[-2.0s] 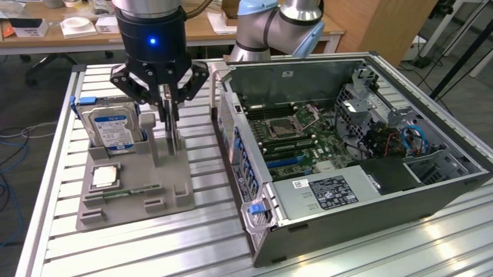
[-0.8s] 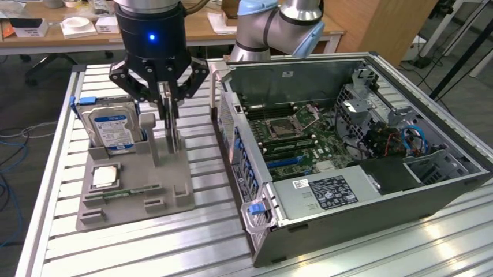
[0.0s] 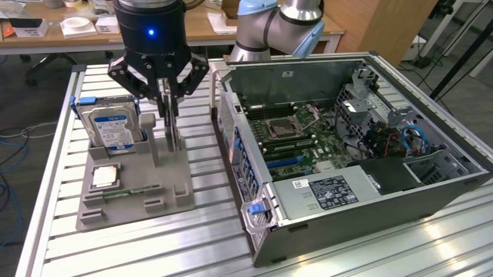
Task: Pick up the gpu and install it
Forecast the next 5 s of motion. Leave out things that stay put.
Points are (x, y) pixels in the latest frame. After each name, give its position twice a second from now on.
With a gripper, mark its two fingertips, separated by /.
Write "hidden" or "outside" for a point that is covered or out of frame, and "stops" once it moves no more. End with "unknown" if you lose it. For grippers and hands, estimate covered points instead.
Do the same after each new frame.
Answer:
graphics card: (169, 118) (169, 116) (169, 115) (169, 113) (168, 112) (168, 111) (168, 110) (168, 109) stops
gripper: (175, 114)/(164, 114) (174, 112)/(164, 113) (174, 111)/(164, 112) (174, 110)/(164, 111) (174, 109)/(163, 109) (174, 108)/(163, 108) (174, 107)/(163, 107) (174, 106)/(163, 107) stops

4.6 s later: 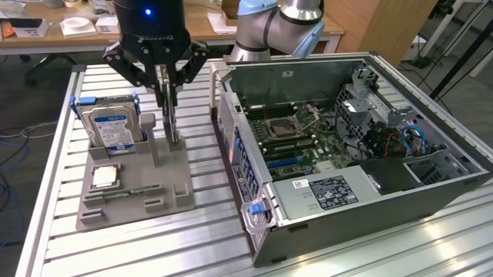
graphics card: (168, 106) (167, 105) (167, 104) (167, 102) (167, 101) (166, 96) (165, 92) (165, 90) (165, 88) stops
gripper: (173, 104)/(163, 104) (173, 102)/(162, 103) (173, 101)/(162, 102) (173, 101)/(162, 102) (173, 98)/(162, 99) (172, 93)/(161, 94) (172, 89)/(160, 90) (171, 87)/(160, 88) (171, 87)/(160, 88) (173, 87)/(162, 88) (176, 87)/(165, 88)

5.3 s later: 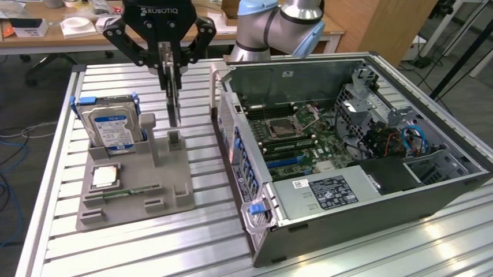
graphics card: (171, 88) (174, 88) (177, 87) (180, 87) (182, 87) (186, 86) (189, 86) (192, 86) (195, 85) (197, 85) (200, 85)
gripper: (178, 87)/(167, 87) (181, 87)/(170, 87) (184, 86)/(173, 87) (186, 86)/(175, 87) (189, 86)/(178, 86) (192, 86)/(181, 86) (195, 85)/(184, 86) (198, 85)/(187, 86) (200, 85)/(190, 86) (203, 85)/(192, 85) (206, 84)/(195, 85)

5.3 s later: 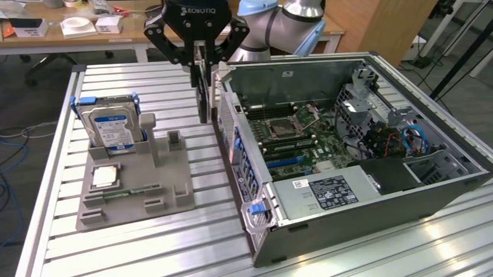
graphics card: (202, 85) (204, 85) (207, 85) (210, 84) (212, 84) (215, 84) (219, 84) (222, 83) (224, 83) (227, 83) (230, 83)
gripper: (207, 84)/(197, 85) (210, 84)/(199, 85) (212, 84)/(202, 84) (215, 84)/(204, 84) (217, 83)/(207, 84) (220, 83)/(210, 84) (223, 83)/(212, 84) (225, 83)/(215, 83) (228, 83)/(218, 83) (231, 82)/(220, 83) (233, 82)/(223, 83)

